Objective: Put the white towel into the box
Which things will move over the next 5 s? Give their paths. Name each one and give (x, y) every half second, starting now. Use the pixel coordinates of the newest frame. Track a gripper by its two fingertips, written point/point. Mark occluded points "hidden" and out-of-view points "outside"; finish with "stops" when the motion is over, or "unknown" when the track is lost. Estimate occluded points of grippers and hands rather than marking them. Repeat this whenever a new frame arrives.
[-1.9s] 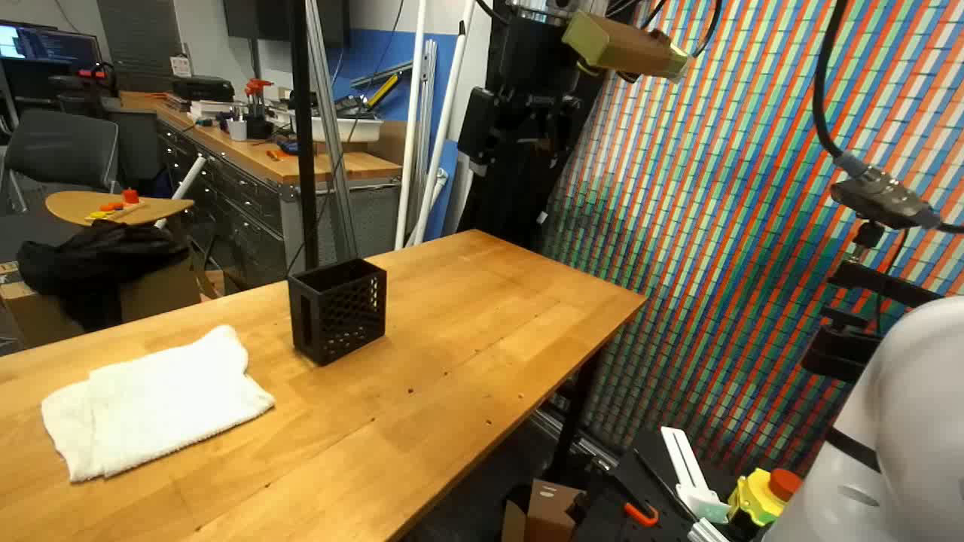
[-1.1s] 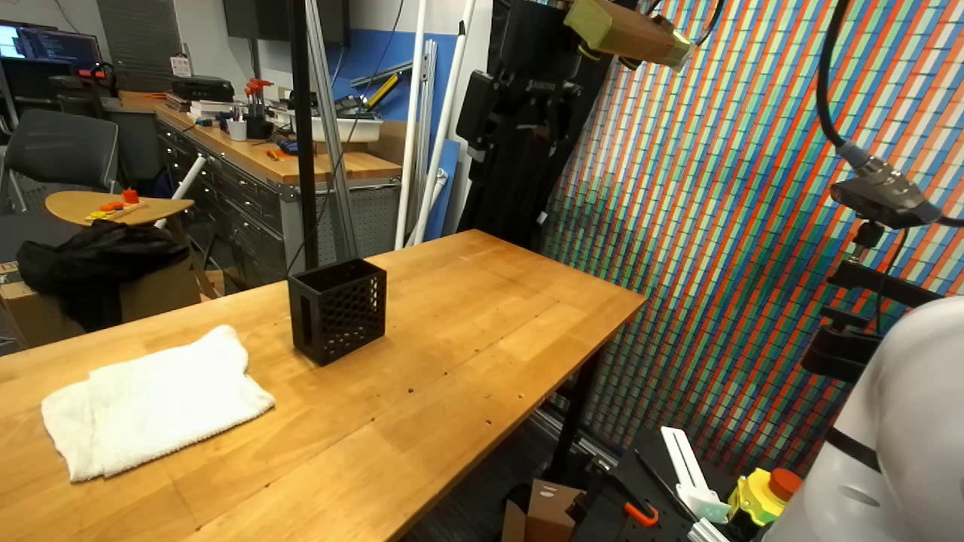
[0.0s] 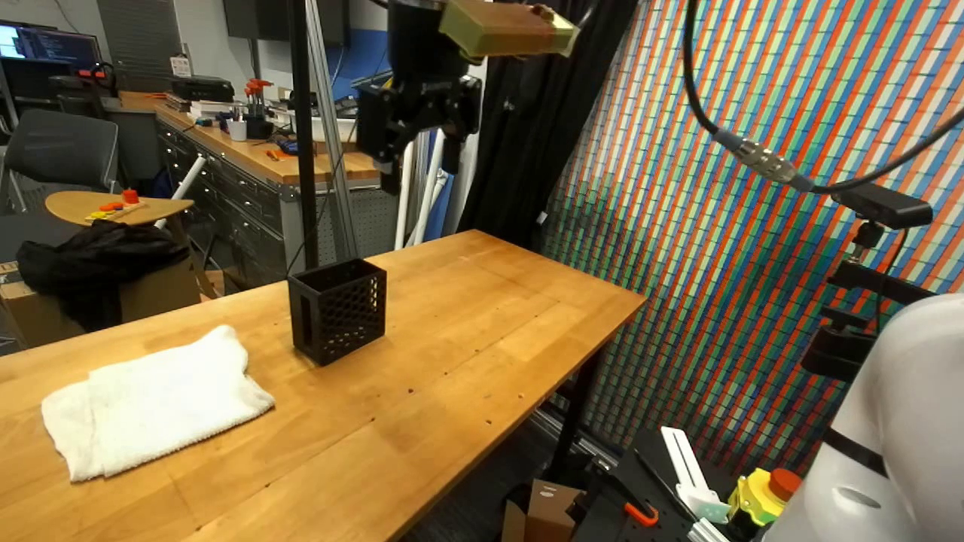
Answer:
white towel: (157, 402) (157, 402) (157, 402) (157, 402) (157, 402) (157, 402) (152, 407) (144, 411) (159, 398) (209, 337) (262, 260)
gripper: (449, 171)/(395, 191) (332, 182)/(269, 212) (249, 212)/(176, 246) (213, 239)/(137, 270) (201, 294)/(124, 324) (192, 340)/(112, 367) (183, 391)/(102, 416) (161, 401)/(111, 416) (152, 384)/(136, 389) (214, 311)/(200, 317) (263, 221)/(252, 228)

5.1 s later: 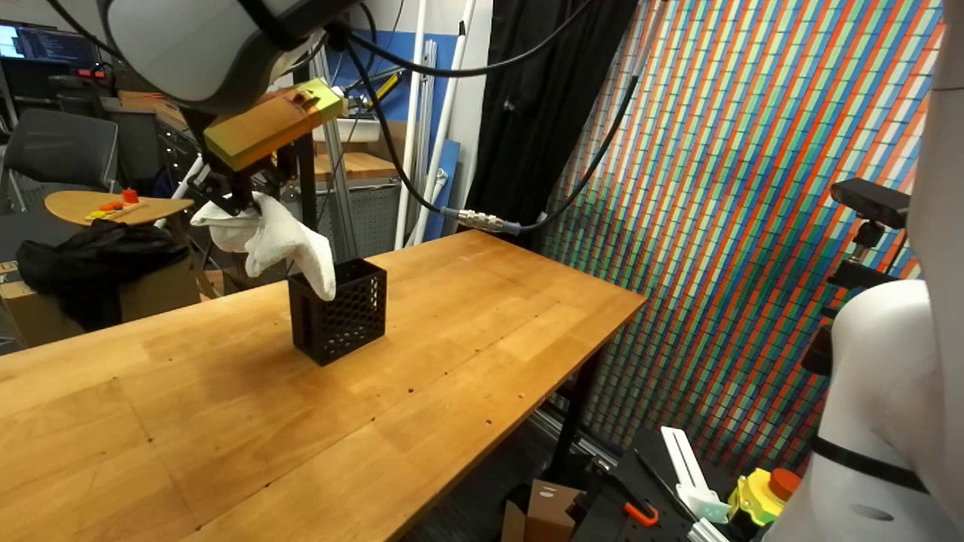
white towel: (276, 239) (309, 242) (334, 261) (348, 274) (353, 280) (337, 284) (316, 287) (300, 290) (286, 293) stops
black perforated box: (337, 310) (337, 310) (337, 310) (337, 310) (337, 310) (324, 313) (307, 318) (294, 323) stops
gripper: (274, 210)/(264, 216) (317, 205)/(309, 211) (336, 234)/(329, 240) (341, 255)/(334, 261) (355, 270)/(348, 275) (324, 280)/(318, 285) (309, 300)/(302, 305) (281, 324)/(272, 327) (276, 318)/(267, 321) (282, 290)/(272, 293) (304, 231)/(271, 245)

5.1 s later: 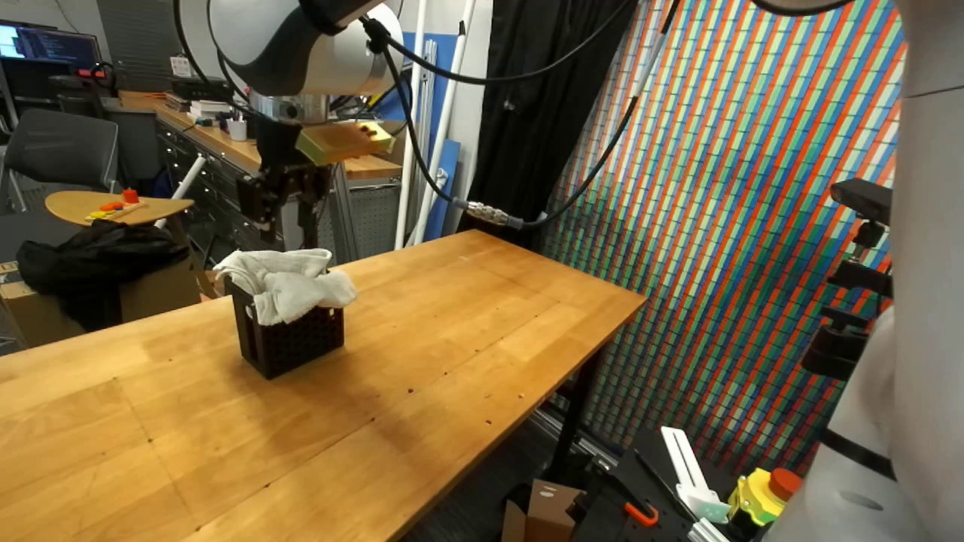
white towel: (286, 285) (286, 285) (284, 289) (280, 295) (277, 301) (246, 323) (242, 324) (258, 309) stops
black perforated box: (288, 322) (288, 322) (284, 325) (279, 329) (274, 333) (241, 353) (238, 352) (255, 336) stops
gripper: (305, 227)/(272, 241) (297, 230)/(290, 234) (289, 248)/(288, 248) (278, 280)/(277, 280) (271, 309)/(271, 310) (225, 362)/(224, 362) (226, 357)/(225, 357) (266, 277)/(265, 277) (294, 268)/(293, 268) (322, 293)/(321, 294) (321, 302)/(320, 302)

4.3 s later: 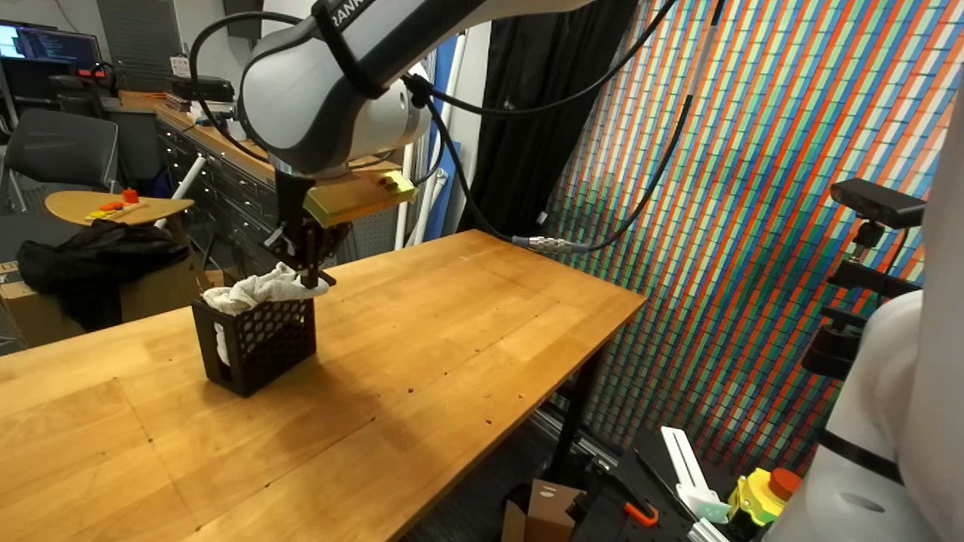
white towel: (258, 309) (258, 309) (258, 310) (257, 310) (256, 310) (254, 310) (253, 309) (253, 309) (253, 315) (254, 323) (255, 332)
gripper: (311, 284)/(310, 284) (325, 301)/(325, 301) (316, 299)/(315, 300) (303, 287)/(303, 288) (290, 281)/(289, 281) (275, 280)/(274, 280) (260, 279)/(259, 280) (259, 281)/(258, 281) (254, 284)/(254, 284) (261, 303)/(260, 304) (262, 326)/(262, 326)

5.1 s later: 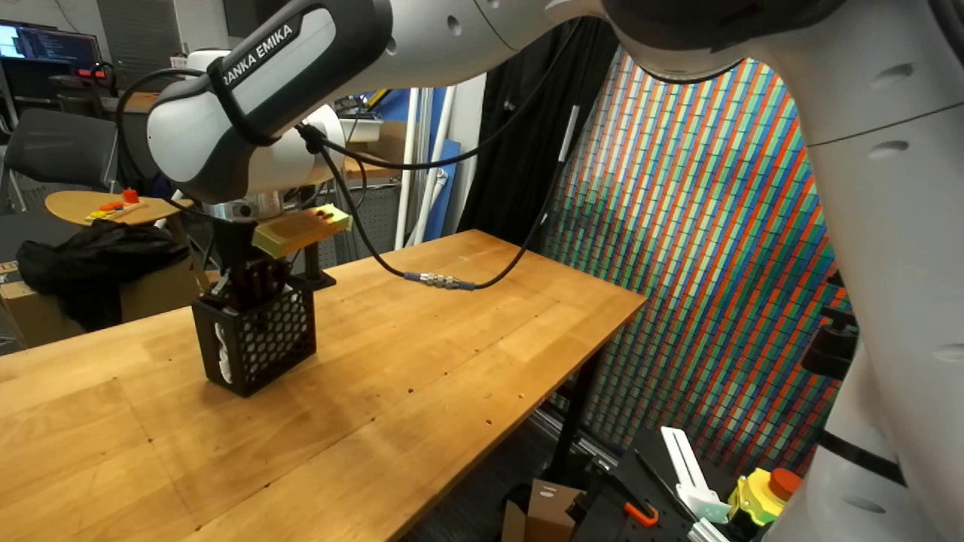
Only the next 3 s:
gripper: (262, 329)/(261, 329) (258, 335)/(258, 336) (250, 339)/(250, 339) (243, 350)/(242, 350) (243, 347)/(242, 348) (264, 287)/(264, 287) (291, 239)/(279, 243)

